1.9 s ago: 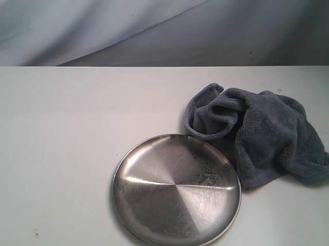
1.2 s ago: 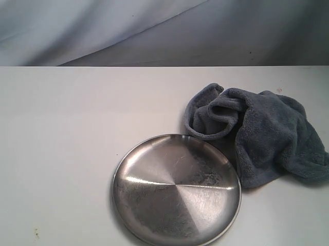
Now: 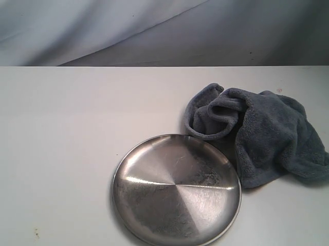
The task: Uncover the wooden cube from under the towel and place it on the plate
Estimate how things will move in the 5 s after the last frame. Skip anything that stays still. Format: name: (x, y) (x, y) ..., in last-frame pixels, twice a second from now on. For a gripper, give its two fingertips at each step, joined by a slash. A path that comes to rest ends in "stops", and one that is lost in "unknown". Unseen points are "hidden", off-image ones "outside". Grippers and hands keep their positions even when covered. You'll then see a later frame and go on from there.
robot's right gripper: outside outside outside outside (267, 34)/(267, 34) (238, 63)/(238, 63) (208, 102)/(208, 102) (235, 140)/(235, 140) (303, 118)/(303, 118) (291, 95)/(291, 95) (238, 73)/(238, 73)

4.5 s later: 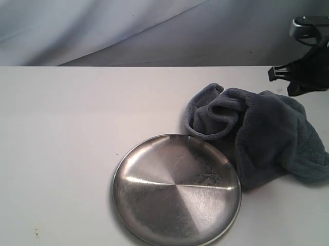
robot's right gripper: (291, 95)/(291, 95) (238, 73)/(238, 73) (186, 109)/(186, 109) (200, 139)/(200, 139) (287, 138)/(287, 138) (302, 104)/(302, 104) (270, 84)/(270, 84) (224, 91)/(224, 91) (240, 85)/(240, 85) (251, 100)/(264, 98) (246, 113)/(268, 107)

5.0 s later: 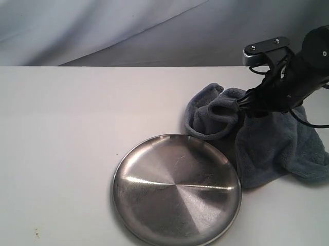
grey towel: (260, 131) (260, 131) (260, 132) (258, 112) (254, 93) (246, 104) (245, 109) (244, 108) (244, 108) (244, 108) (247, 98)
robot's right gripper: (246, 113)/(268, 107) (249, 114)/(267, 110) (257, 119)/(258, 119) (265, 55)/(266, 54) (255, 24)/(256, 23) (236, 57)/(236, 57) (230, 84)/(243, 80) (250, 89)/(275, 84) (250, 117)/(273, 112) (255, 124)/(266, 122) (264, 73)/(266, 73)

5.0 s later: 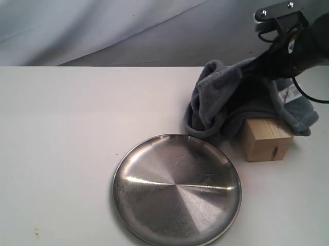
grey towel: (247, 98) (244, 101) (244, 103) (244, 104) stops
robot's right gripper: (264, 73)/(266, 73) (248, 75)/(249, 74) (239, 83)/(260, 76) (247, 111)/(271, 107) (239, 114)/(260, 111) (263, 105)/(284, 104) (244, 106)/(281, 102) (242, 130)/(284, 128) (246, 127)/(287, 123) (243, 128)/(283, 124) (242, 133)/(278, 131)

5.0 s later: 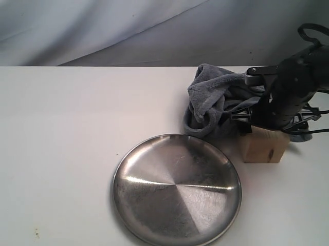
wooden cube: (264, 140) (266, 125) (212, 152) (177, 173) (176, 179) (179, 179) (179, 177) (178, 175) stops
robot's right gripper: (242, 133)/(278, 131) (245, 114)/(285, 115) (184, 136)/(222, 130) (154, 174)/(190, 160) (152, 175)/(188, 161) (159, 179)/(193, 162) (158, 176)/(192, 159) (157, 174)/(192, 157) (152, 171)/(196, 150) (172, 118)/(214, 90) (198, 70)/(199, 70)

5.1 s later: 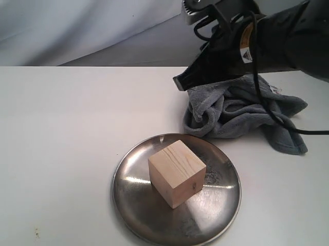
robot's right gripper: (200, 62)/(200, 62) (225, 16)/(225, 16) outside outside outside outside outside outside outside outside outside

